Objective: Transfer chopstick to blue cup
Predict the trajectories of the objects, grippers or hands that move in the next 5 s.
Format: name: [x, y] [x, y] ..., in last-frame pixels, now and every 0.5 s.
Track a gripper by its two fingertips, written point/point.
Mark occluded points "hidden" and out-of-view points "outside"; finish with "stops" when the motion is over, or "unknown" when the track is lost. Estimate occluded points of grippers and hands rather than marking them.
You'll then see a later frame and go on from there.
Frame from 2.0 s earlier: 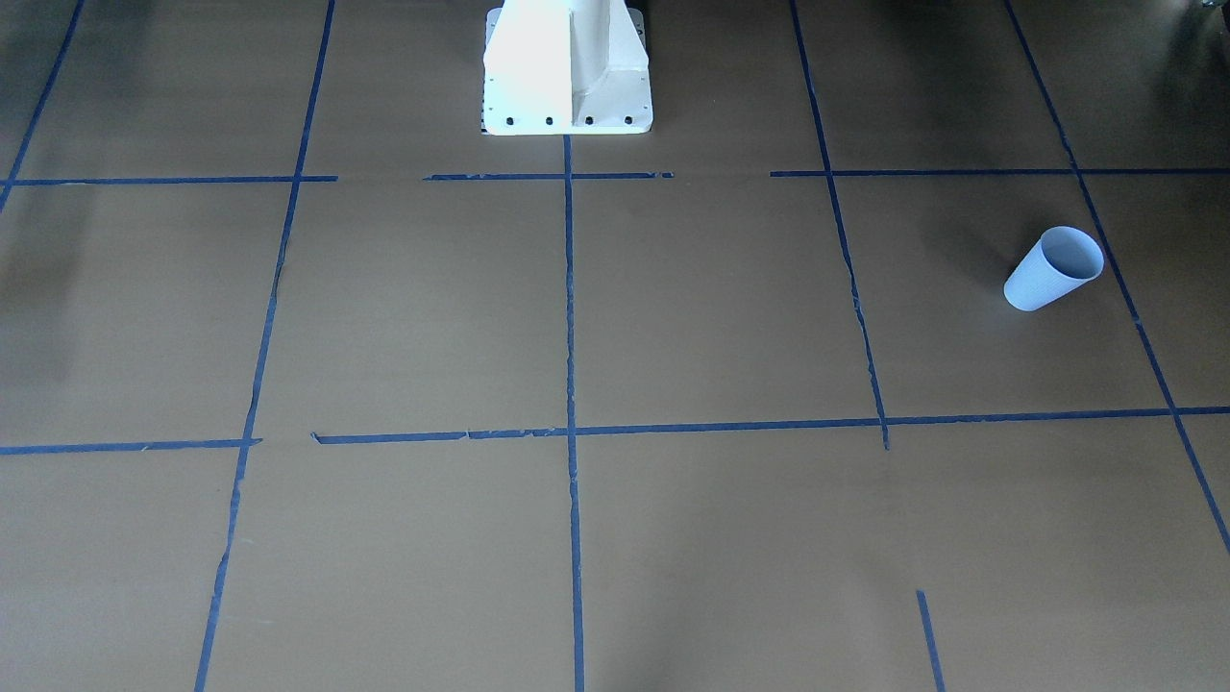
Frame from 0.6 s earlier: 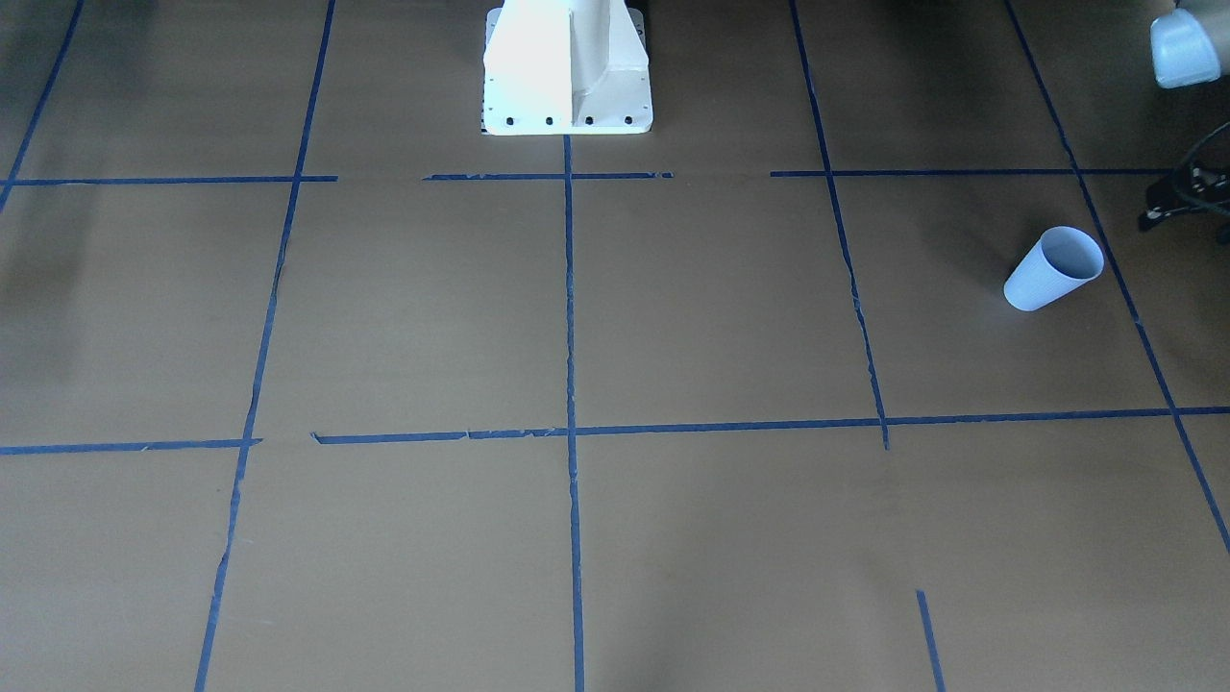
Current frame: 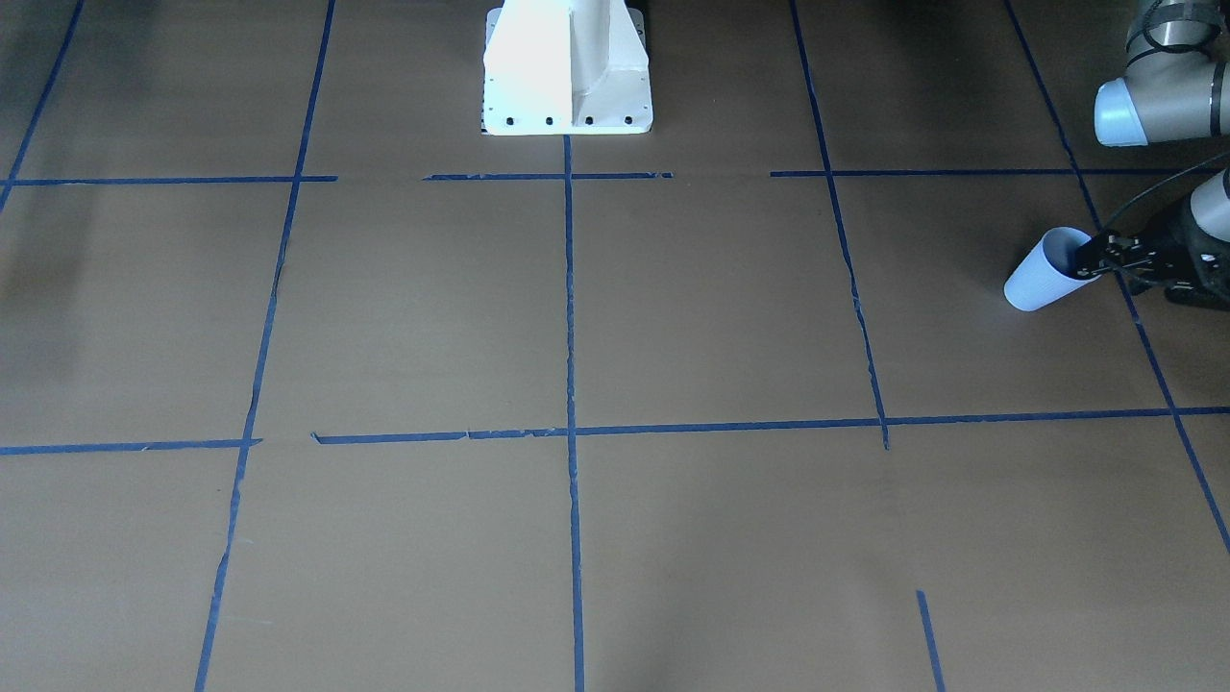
blue cup: [1053, 267] [1030, 270] [888, 268] [670, 264] [604, 273] [563, 281] stops
robot's left gripper: [1135, 287]/[1074, 278] [1072, 287]/[1063, 286] [962, 280]/[960, 280] [698, 270]/[695, 270] [599, 271]/[596, 271] [592, 281]/[589, 281] [605, 279]/[568, 274] [666, 277]/[592, 271] [742, 305]/[666, 306] [751, 304]/[676, 306] [750, 297]/[674, 297]

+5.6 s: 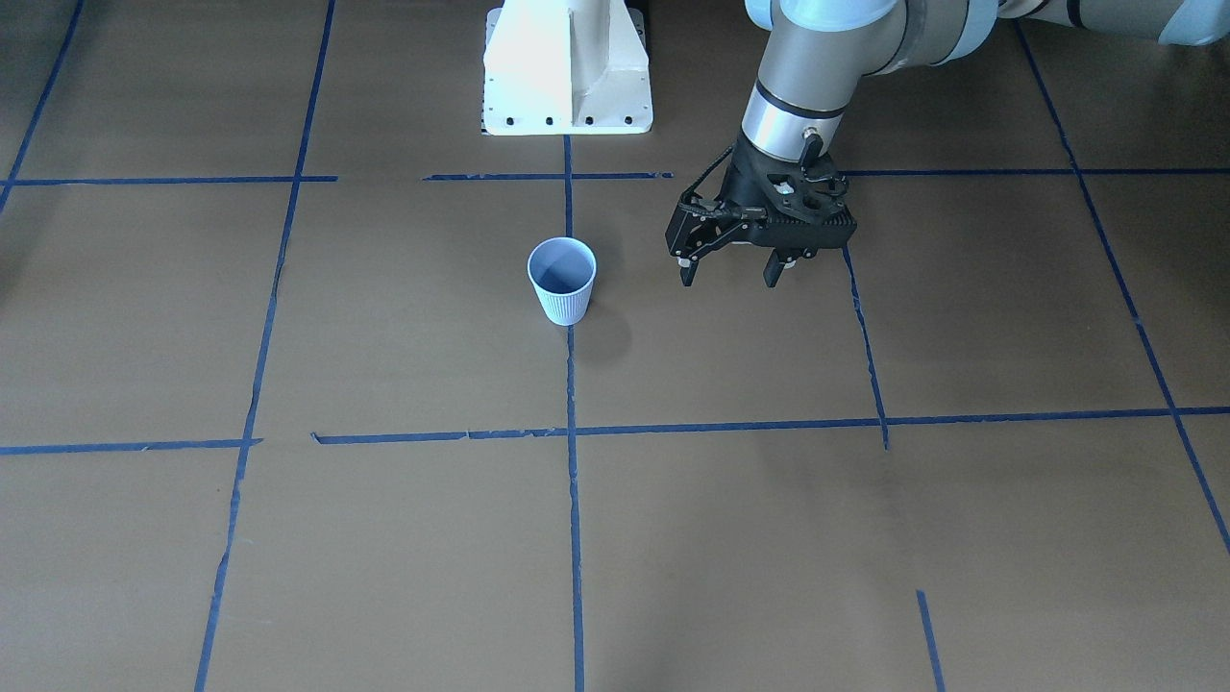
pink chopstick: hidden hidden hidden hidden hidden hidden [300, 227] [480, 215] [531, 227] [540, 248] [541, 256]
robot's left gripper: [763, 281]/[687, 280] [762, 276]/[685, 273] [760, 271]/[684, 269] [759, 267]/[683, 265] [760, 267]/[683, 265] [765, 268]/[688, 267] [779, 280]/[703, 280] [784, 291]/[708, 292] [784, 292]/[708, 292] [786, 293]/[711, 293] [871, 318]/[794, 316]
robot's right gripper: outside outside outside outside outside outside [293, 153]/[287, 153] [487, 150]/[480, 150] [531, 169]/[524, 169] [548, 200]/[531, 199] [460, 209]/[402, 202]

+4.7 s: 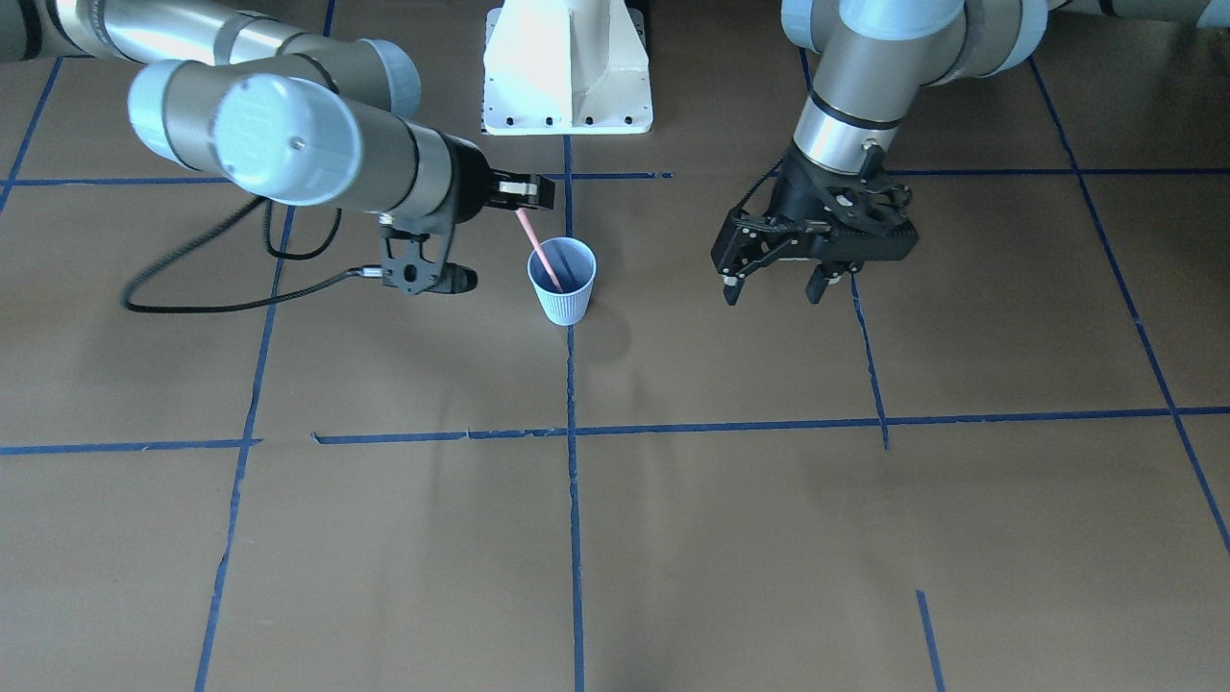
robot's left gripper: [803, 298]/[728, 299] [964, 333]/[883, 329] [1198, 332]/[1113, 318] outside outside outside outside outside outside outside outside
robot's right gripper: [546, 201]/[509, 199] [320, 256]/[259, 246] [16, 309]/outside outside outside outside outside outside outside outside outside

